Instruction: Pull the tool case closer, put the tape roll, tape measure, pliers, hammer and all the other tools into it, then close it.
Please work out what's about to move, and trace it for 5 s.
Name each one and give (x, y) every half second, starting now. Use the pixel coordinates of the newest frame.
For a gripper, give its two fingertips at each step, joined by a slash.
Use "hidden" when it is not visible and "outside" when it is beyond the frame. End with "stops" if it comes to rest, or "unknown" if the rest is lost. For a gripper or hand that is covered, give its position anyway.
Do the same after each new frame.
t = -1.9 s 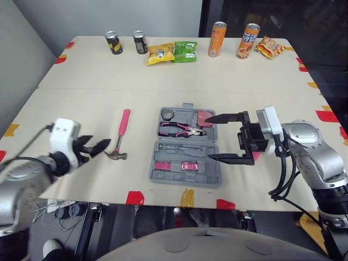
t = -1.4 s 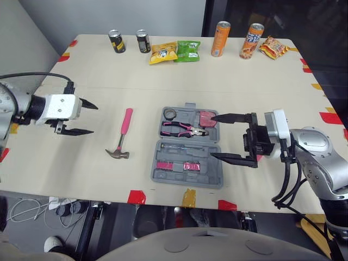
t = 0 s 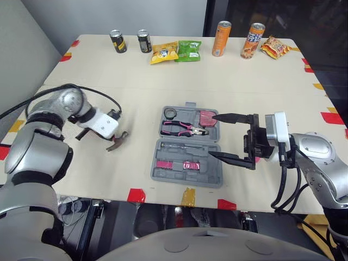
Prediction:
pink-handled hammer: (99, 134) (104, 145) (117, 152) (117, 152) (117, 152) (117, 152) (121, 149) (112, 140) (160, 144) (180, 154) (188, 158)
left gripper: (110, 137)/(109, 139) (116, 132)/(117, 136) (127, 134)/(132, 137) (126, 133)/(137, 138) (124, 131)/(136, 136) (124, 129)/(137, 134) (132, 129)/(135, 131) (131, 122)/(134, 125) (185, 138)/(185, 141) (202, 153)/(203, 157) (209, 158)/(210, 162)
right gripper: (212, 117)/(208, 152) (211, 117)/(208, 153) (213, 120)/(211, 155) (215, 120)/(213, 155) (215, 119)/(213, 154) (216, 119)/(213, 154) (216, 119)/(213, 154) (216, 119)/(214, 154) (255, 133)/(255, 170) (272, 134)/(274, 171) (279, 134)/(282, 171)

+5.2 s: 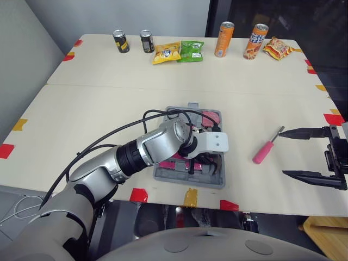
left gripper: (209, 157)/(210, 162) (206, 136)/(207, 151) (196, 149)/(196, 151) (184, 150)/(185, 153) (147, 132)/(154, 138) (119, 139)/(134, 151) (149, 113)/(162, 129) (162, 113)/(170, 140) (153, 135)/(153, 166) (147, 141)/(147, 174) (146, 144)/(148, 175)
right gripper: (278, 134)/(282, 171) (277, 134)/(281, 171) (273, 133)/(275, 169) (266, 132)/(263, 163) (270, 136)/(256, 154) (298, 150)/(280, 164) (291, 135)/(277, 153) (266, 116)/(269, 143) (254, 129)/(268, 151) (255, 139)/(261, 148) (254, 137)/(255, 145)

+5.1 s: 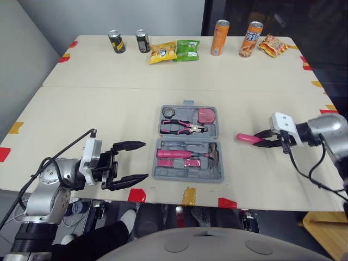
pink-handled screwdriver: (259, 141) (243, 147) (254, 154) (259, 157) (254, 154) (246, 151) (211, 150) (195, 167) (186, 174) (183, 175) (182, 175)
left gripper: (146, 144)/(148, 175) (146, 141)/(148, 172) (147, 140)/(149, 171) (154, 139)/(153, 173) (150, 127)/(151, 158) (142, 129)/(142, 160) (118, 136)/(116, 166) (113, 145)/(109, 176) (112, 150)/(107, 182) (113, 152)/(108, 184) (116, 151)/(111, 185)
right gripper: (254, 136)/(253, 145) (235, 139)/(232, 149) (254, 146)/(249, 152) (258, 151)/(245, 152) (262, 148)/(246, 153) (245, 148)/(239, 152) (208, 145)/(206, 155) (187, 162)/(186, 170) (176, 170)/(176, 177) (174, 170)/(173, 176) (173, 169)/(173, 173)

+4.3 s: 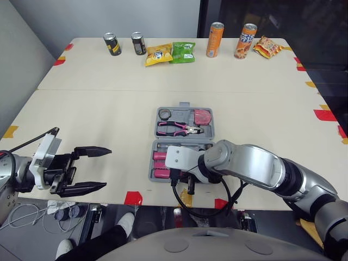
pink-handled hammer: (186, 157) (186, 157) (186, 157) (186, 157) (186, 157) (186, 157) (186, 157) (186, 157) (186, 157) (186, 160) (185, 167)
pink-handled screwdriver: (183, 175) (182, 175) (182, 175) (182, 175) (182, 175) (182, 175) (182, 175) (182, 175) (182, 175) (181, 178) (180, 187)
grey plastic tool case: (186, 146) (186, 146) (186, 146) (186, 146) (186, 146) (186, 146) (186, 146) (186, 146) (186, 146) (186, 148) (185, 155)
left gripper: (112, 152)/(107, 184) (115, 152)/(110, 185) (118, 151)/(112, 186) (117, 150)/(114, 183) (112, 147)/(114, 173) (106, 145)/(114, 163) (108, 142)/(117, 155) (121, 139)/(127, 148) (134, 137)/(136, 142) (144, 138)/(144, 140) (149, 145)/(149, 147)
right gripper: (174, 171)/(173, 177) (173, 170)/(173, 175) (172, 169)/(172, 172) (185, 166)/(184, 170) (219, 160)/(213, 170) (252, 154)/(243, 170) (266, 148)/(256, 165) (250, 143)/(244, 155) (234, 138)/(232, 144) (223, 139)/(223, 141) (219, 147)/(219, 149)

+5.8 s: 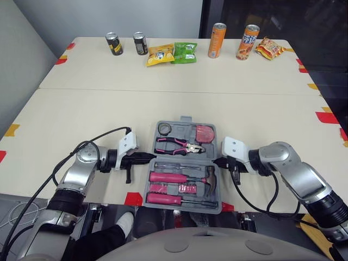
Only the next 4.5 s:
left gripper: (156, 156)/(156, 158) (155, 157)/(155, 159) (152, 157)/(152, 159) (135, 151)/(137, 157) (119, 143)/(124, 162) (134, 152)/(137, 168) (155, 165)/(156, 173) (172, 176)/(172, 178) (166, 172)/(166, 175) (135, 162)/(135, 164)
right gripper: (213, 160)/(213, 163) (212, 161)/(212, 163) (214, 159)/(214, 161) (234, 155)/(232, 161) (272, 154)/(265, 172) (258, 150)/(252, 165) (231, 145)/(227, 154) (208, 141)/(205, 143) (203, 139)/(199, 137) (206, 135)/(201, 132)

